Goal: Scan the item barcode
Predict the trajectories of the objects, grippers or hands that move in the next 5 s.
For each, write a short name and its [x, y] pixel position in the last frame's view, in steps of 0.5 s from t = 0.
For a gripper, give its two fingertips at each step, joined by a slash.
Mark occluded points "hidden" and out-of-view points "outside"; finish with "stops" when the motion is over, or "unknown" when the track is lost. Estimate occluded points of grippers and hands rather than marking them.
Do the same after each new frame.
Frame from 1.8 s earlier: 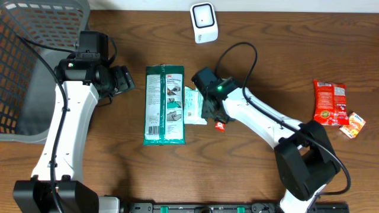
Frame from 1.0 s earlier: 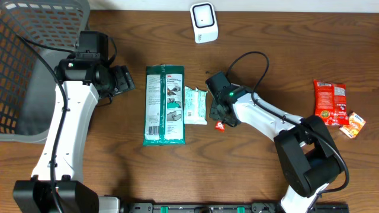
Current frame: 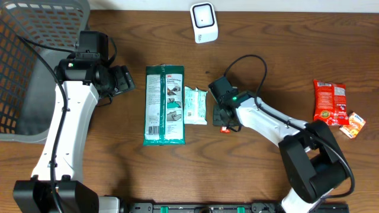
red Nescafe stick sachet: [226, 112] [228, 76] [226, 17] [201, 20] [211, 18] [217, 19] [257, 10] [301, 51] [312, 89] [304, 108] [303, 111]
robot's right gripper: [224, 119]/[224, 119] [229, 87]/[229, 87] [225, 27]/[225, 27] [202, 28]/[202, 28] [211, 25]/[211, 25] [209, 32]/[209, 32] [276, 9]/[276, 9] [318, 56]/[318, 56] [307, 104]/[307, 104] [297, 106]/[323, 111] [250, 74]/[269, 79]

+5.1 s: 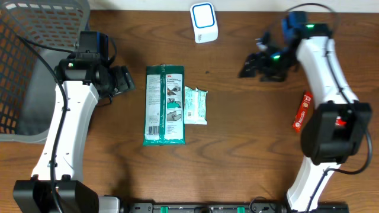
small mint green wipes packet: [195, 106] [195, 106] [195, 106] [195, 106] [195, 106] [195, 106] [195, 106] [195, 106] [194, 107] [211, 86] [228, 64]
robot's right gripper: [236, 77]/[255, 80] [206, 89]/[227, 86] [208, 88]/[230, 86] [208, 88]/[230, 86] [209, 89]/[232, 88] [208, 88]/[233, 86] [210, 89]/[232, 88] [201, 98]/[214, 97] [196, 102]/[198, 101] [215, 89]/[215, 89] [237, 69]/[237, 69]

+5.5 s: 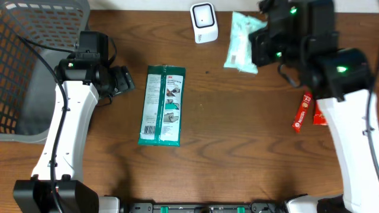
small mint green wipes packet: [245, 43] [246, 19] hidden [194, 9] [197, 17] [200, 14] [223, 32] [252, 57] [260, 83] [277, 105] [280, 111]
robot's right gripper: [252, 36]/[252, 36] [233, 7]/[233, 7] outside [194, 8]/[194, 8] [193, 18]/[193, 18] [195, 14]/[195, 14] outside [255, 43]/[255, 43] [270, 78]/[270, 78] [271, 93]/[286, 96] [260, 90]/[272, 92]

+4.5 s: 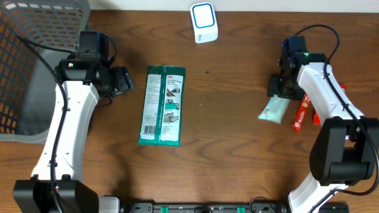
small mint green wipes packet: [277, 105] [280, 111] [282, 111] [291, 108] stops
large green 3M gloves package: [162, 105] [162, 105] [162, 105] [162, 105] [162, 105] [164, 105] [171, 104] [177, 103] [184, 100] [190, 92] [197, 84]
robot's left gripper: [102, 93]/[127, 84] [102, 93]/[127, 84] [102, 93]/[127, 84] [100, 94]/[128, 83] [132, 98]/[133, 98] [138, 112]/[139, 112] [145, 115]/[146, 114] [162, 117]/[163, 117] [160, 122]/[161, 122] [158, 123]/[161, 123] [152, 117]/[160, 116]
robot's right gripper: [271, 93]/[286, 96] [260, 90]/[272, 92] [255, 110]/[265, 111] [261, 110]/[274, 112] [225, 104]/[237, 106] [205, 106]/[217, 107] [193, 107]/[204, 108] [179, 113]/[186, 114] [180, 114]/[182, 114] [182, 109]/[184, 109] [192, 101]/[192, 101]

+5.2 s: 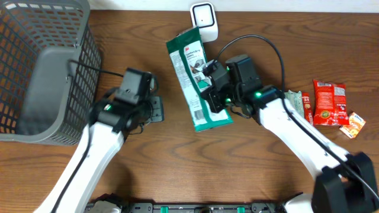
large green 3M gloves package: [199, 80] [200, 82] [200, 83] [199, 84] [198, 85] [197, 78] [195, 69] [193, 56] [189, 25] [184, 5] [179, 9]
robot's left gripper: [147, 109]/[161, 108] [116, 102]/[142, 97] [108, 103]/[136, 97] stops
robot's right gripper: [202, 94]/[202, 94] [209, 98]/[209, 98] [213, 96]/[213, 96] [210, 96]/[210, 96] [211, 97]/[211, 97] [211, 95]/[211, 95] [211, 83]/[211, 83] [212, 70]/[212, 70] [209, 23]/[209, 23] [180, 1]/[180, 1] [194, 5]/[194, 5]

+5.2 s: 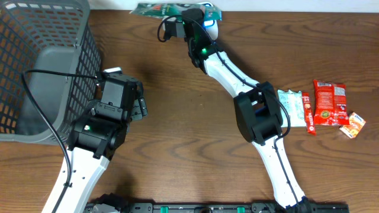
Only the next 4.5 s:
large green 3M gloves package: [176, 11] [176, 20] [179, 23] hidden [244, 52] [243, 82] [256, 92] [259, 93] stops
robot's left gripper: [107, 103]/[135, 97] [107, 103]/[135, 97] [107, 103]/[135, 97] [106, 103]/[135, 97] [106, 103]/[135, 97] [106, 103]/[135, 97] [106, 103]/[135, 97] [106, 103]/[135, 97] [106, 103]/[135, 97] [91, 107]/[121, 98]
robot's right gripper: [190, 12]/[190, 12] [188, 23]/[188, 23] [189, 25]/[189, 25] [216, 9]/[216, 9] [244, 66]/[244, 66] [244, 92]/[244, 92] [258, 97]/[277, 99] [257, 94]/[285, 96] stops

